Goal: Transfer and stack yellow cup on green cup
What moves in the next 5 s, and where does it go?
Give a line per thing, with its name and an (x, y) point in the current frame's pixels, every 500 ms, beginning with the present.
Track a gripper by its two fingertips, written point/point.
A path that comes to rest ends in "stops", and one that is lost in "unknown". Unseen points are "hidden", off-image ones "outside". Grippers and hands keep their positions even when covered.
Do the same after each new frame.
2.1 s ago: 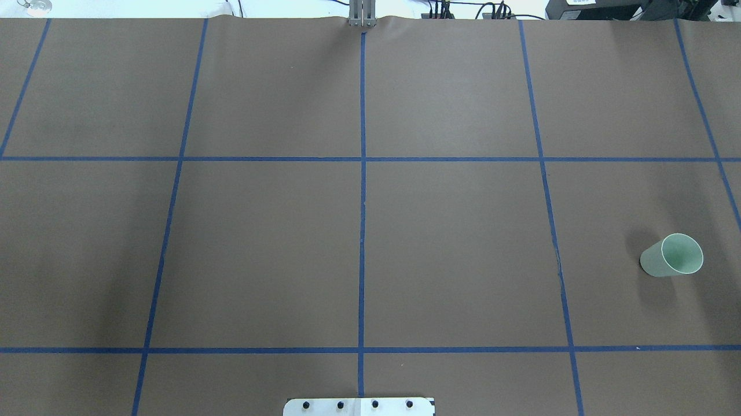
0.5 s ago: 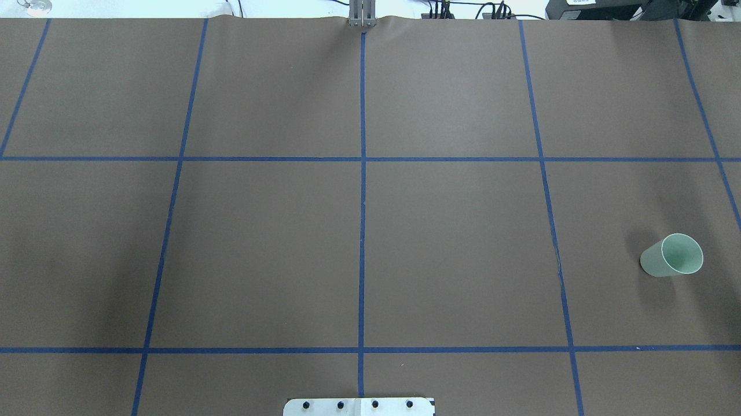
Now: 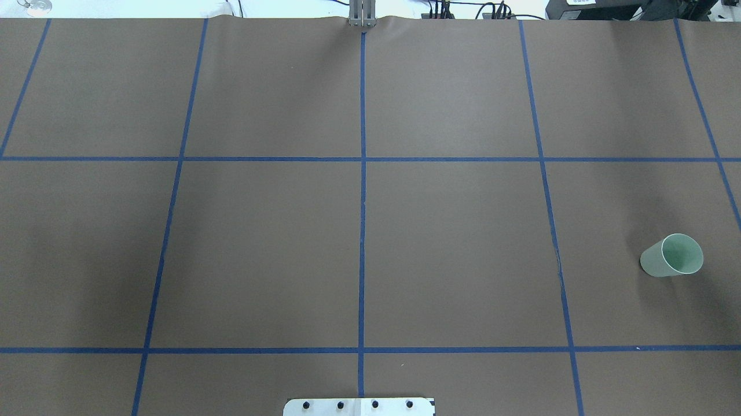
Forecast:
robot's right gripper: outside (682, 149)/(721, 133) (593, 152)/(629, 135) (550, 157)/(586, 138) (541, 158)/(577, 139) (540, 159)/(575, 139) (539, 160)/(575, 140) (536, 160)/(571, 140) (530, 164)/(565, 143) (528, 165)/(563, 144) (521, 169)/(554, 147)

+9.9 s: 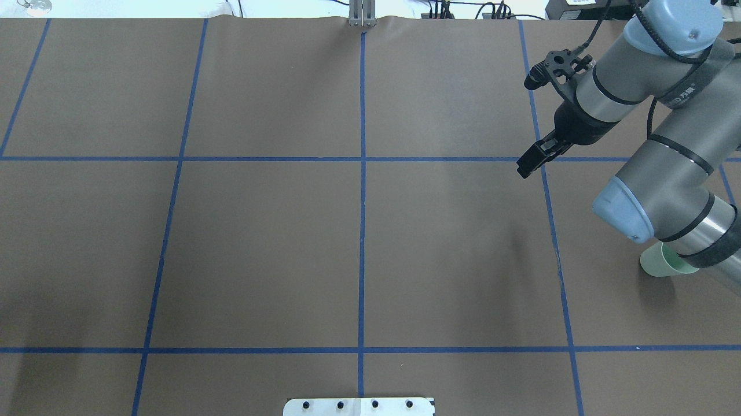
yellow cup: hidden hidden hidden hidden hidden (144, 107) (166, 113) (223, 128) (296, 149) (335, 170) (337, 180)
robot's left gripper: outside outside outside outside outside/(15, 115) (63, 103)/(98, 91) (170, 108)/(204, 104) (229, 120)/(261, 124) (308, 141)/(337, 150) (339, 156)/(363, 175) (342, 167)/(363, 188)
robot's right gripper: (523, 173)/(556, 151) (525, 173)/(558, 152) (527, 170)/(561, 148) (539, 157)/(574, 135) (550, 147)/(587, 127) (568, 135)/(609, 118) (574, 136)/(616, 121) (573, 136)/(615, 121) (549, 142)/(590, 129) (523, 143)/(563, 130) (490, 126)/(530, 117)

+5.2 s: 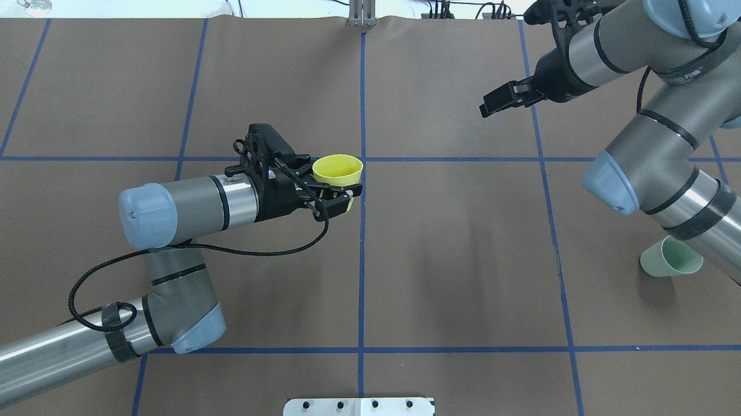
yellow cup: (337, 181) (340, 181) (334, 174) (324, 174) (329, 186) (340, 190) (348, 193) (354, 200) (360, 203) (367, 206) (370, 204)
robot's left gripper: (342, 167)/(362, 188) (345, 165)/(366, 187) (340, 158)/(359, 180) (331, 156)/(347, 179) (336, 172)/(349, 197) (349, 177)/(362, 202) (357, 178)/(370, 203) (362, 187)/(375, 212) (372, 192)/(385, 218) (376, 193)/(390, 218) (379, 192)/(392, 217)
robot's right gripper: (484, 113)/(523, 104) (448, 101)/(486, 100) (407, 118)/(446, 125) (380, 134)/(420, 143) (375, 157)/(416, 166) (368, 172)/(410, 181) (365, 181)/(406, 189) (367, 185)/(405, 193) (369, 187)/(401, 194) (372, 191)/(396, 196) (377, 193)/(395, 197)

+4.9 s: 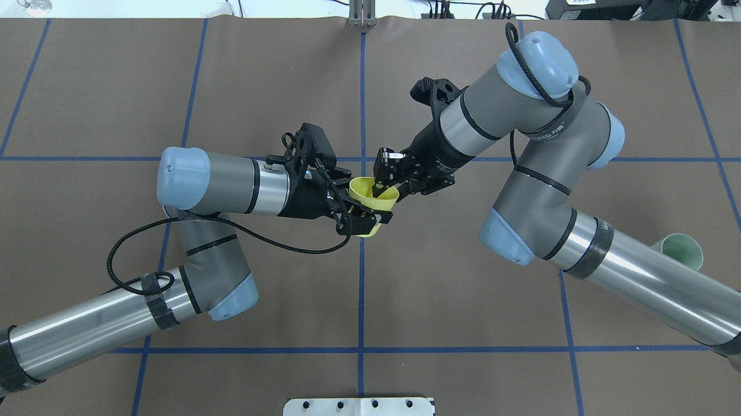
yellow cup: (370, 205) (370, 203) (370, 203) (370, 205) (370, 205) (373, 204) (374, 202) (387, 198) (401, 199) (433, 177) (468, 139)
robot's left gripper: (379, 192)/(392, 217) (378, 191)/(391, 216) (378, 191)/(391, 216) (379, 192)/(392, 217) (379, 192)/(392, 217) (376, 187)/(394, 221) (375, 188)/(395, 220) (373, 190)/(394, 220) (373, 190)/(393, 221) (364, 183)/(385, 212) (307, 136)/(333, 158)
robot's right gripper: (376, 193)/(395, 197) (382, 194)/(397, 198) (385, 195)/(395, 197) (388, 196)/(394, 197) (392, 197)/(394, 197) (391, 197)/(393, 197) (392, 196)/(393, 196) (405, 191)/(407, 191) (418, 191)/(420, 192) (449, 176)/(450, 176) (482, 135)/(484, 136)

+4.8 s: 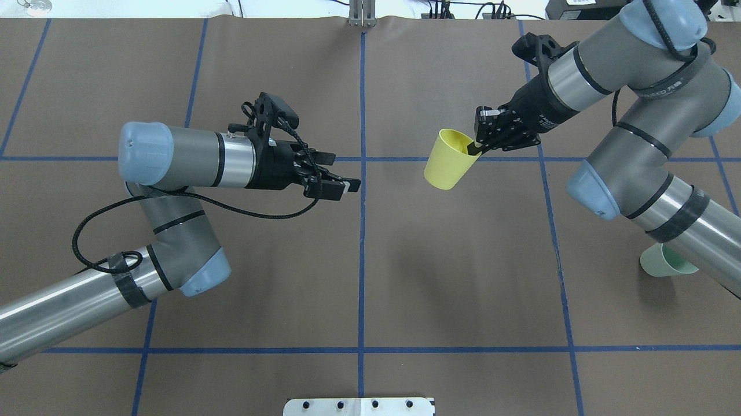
yellow cup: (452, 158) (494, 122) (554, 125) (612, 141) (664, 168) (686, 182) (688, 194) (694, 211) (700, 219) (703, 223) (702, 229)
robot's left gripper: (336, 159)/(360, 184) (261, 106)/(291, 123) (202, 71)/(239, 81) (147, 52)/(190, 59) (91, 38)/(137, 52) (75, 36)/(122, 50) stops
robot's right gripper: (469, 153)/(471, 153) (507, 110)/(508, 110) (562, 97)/(564, 97) (629, 131)/(631, 130) (683, 153)/(685, 152) (703, 165)/(705, 165) (704, 187)/(706, 186) (712, 201)/(714, 200) (717, 206)/(719, 206) (720, 210)/(722, 209) (721, 214)/(723, 214)

